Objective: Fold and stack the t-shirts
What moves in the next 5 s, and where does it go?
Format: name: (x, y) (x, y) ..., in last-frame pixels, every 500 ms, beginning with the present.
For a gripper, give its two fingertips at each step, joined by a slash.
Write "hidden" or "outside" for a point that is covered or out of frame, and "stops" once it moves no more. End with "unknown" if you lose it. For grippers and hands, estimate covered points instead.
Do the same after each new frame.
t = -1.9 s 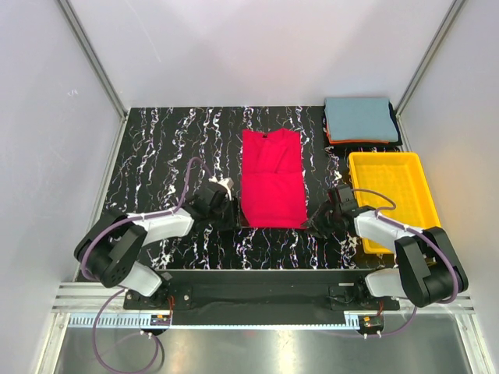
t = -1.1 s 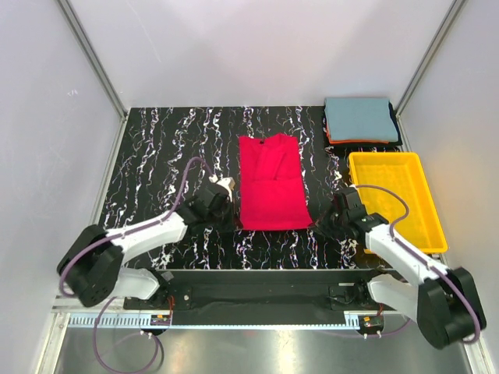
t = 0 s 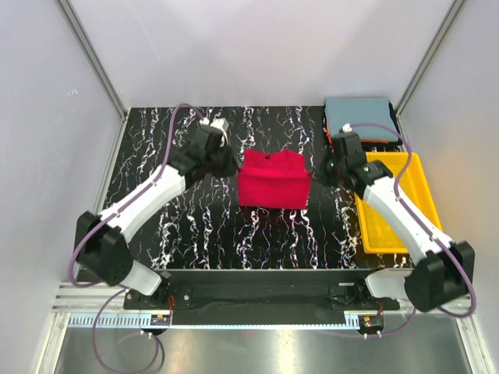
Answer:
red t-shirt: (273, 180) (272, 168) (273, 167) (272, 166) (271, 166) (270, 167) (269, 174) stops
left gripper: (239, 171)/(239, 168) (245, 139)/(245, 136) (251, 137)/(252, 133) (243, 141)/(248, 135) (240, 161)/(244, 155) (237, 180)/(240, 175) (237, 176)/(241, 172) (239, 153)/(243, 148) (244, 154)/(249, 151) (244, 151)/(248, 149) (241, 149)/(245, 146)
right gripper: (310, 173)/(312, 176) (308, 152)/(310, 155) (309, 151)/(311, 154) (306, 152)/(309, 158) (300, 170)/(305, 176) (295, 186)/(301, 192) (293, 188)/(302, 195) (293, 188)/(302, 195) (292, 189)/(301, 196) (291, 192)/(299, 197) (290, 193)/(297, 197)

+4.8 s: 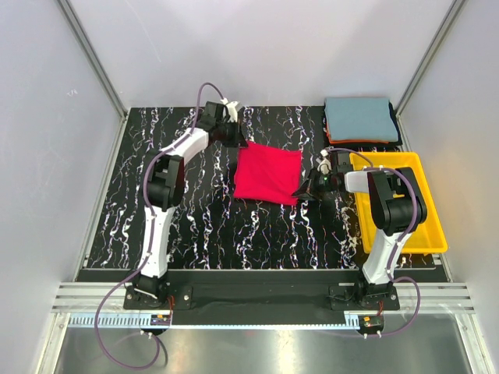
red t-shirt: (267, 173) (264, 171) (263, 171) (263, 171) (263, 170) (262, 169) stops
left gripper: (244, 147)/(248, 145) (237, 151)/(241, 149) (236, 149)/(242, 144) (223, 148)/(231, 144) (236, 180)/(244, 176) (237, 164)/(245, 161) (235, 157)/(243, 154) (234, 155)/(241, 152) (233, 165)/(241, 162) (231, 182)/(240, 179) (226, 163)/(236, 160)
right gripper: (292, 195)/(298, 198) (288, 191)/(296, 196) (291, 192)/(296, 196) (296, 176)/(303, 181) (287, 155)/(294, 159) (286, 153)/(292, 157) (286, 150)/(292, 154) (287, 151)/(293, 156) (287, 164)/(294, 169) (285, 183)/(291, 188) (285, 160)/(294, 164)

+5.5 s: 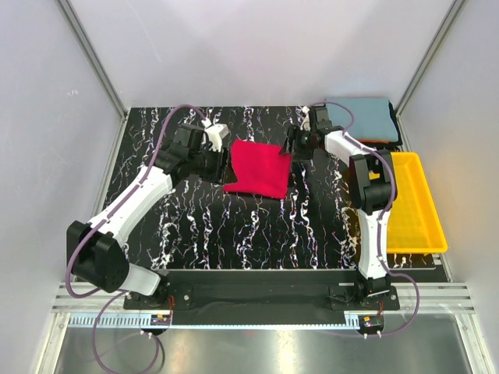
red t-shirt: (258, 169) (258, 169) (258, 169) (256, 170) (266, 165) (291, 151) (314, 136) (334, 122) (348, 113) (360, 101) (353, 104)
left gripper: (228, 184)/(237, 181) (223, 183)/(232, 179) (222, 182)/(232, 179) (219, 180)/(228, 177) (220, 179)/(228, 176) (220, 178)/(230, 175) stops
right gripper: (279, 153)/(291, 157) (278, 156)/(290, 157) (277, 152)/(289, 153) (282, 157)/(289, 157) (290, 147)/(295, 147) (308, 131)/(312, 133) (325, 118)/(328, 120) (341, 106)/(345, 107) (360, 97)/(364, 99) (370, 85)/(374, 87) (362, 82)/(366, 85)

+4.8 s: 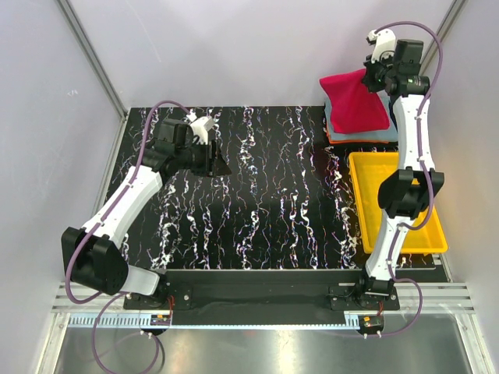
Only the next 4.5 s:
red t-shirt: (356, 102) (347, 109) (353, 111) (357, 113) (359, 115) (360, 119) stops
left gripper: (222, 175)/(232, 173) (222, 174)/(231, 172) (221, 174)/(231, 171) (223, 175)/(232, 173) (223, 176)/(233, 174) (224, 176)/(233, 175) (222, 174)/(231, 171) (222, 169)/(230, 165) stops
right gripper: (363, 81)/(366, 84) (360, 83)/(364, 86) (364, 85)/(368, 88) (372, 86)/(375, 89) (381, 93)/(385, 97) (382, 97)/(391, 105) (376, 106)/(391, 117) (341, 148)/(359, 162) (327, 160)/(348, 173) (328, 160)/(348, 173)

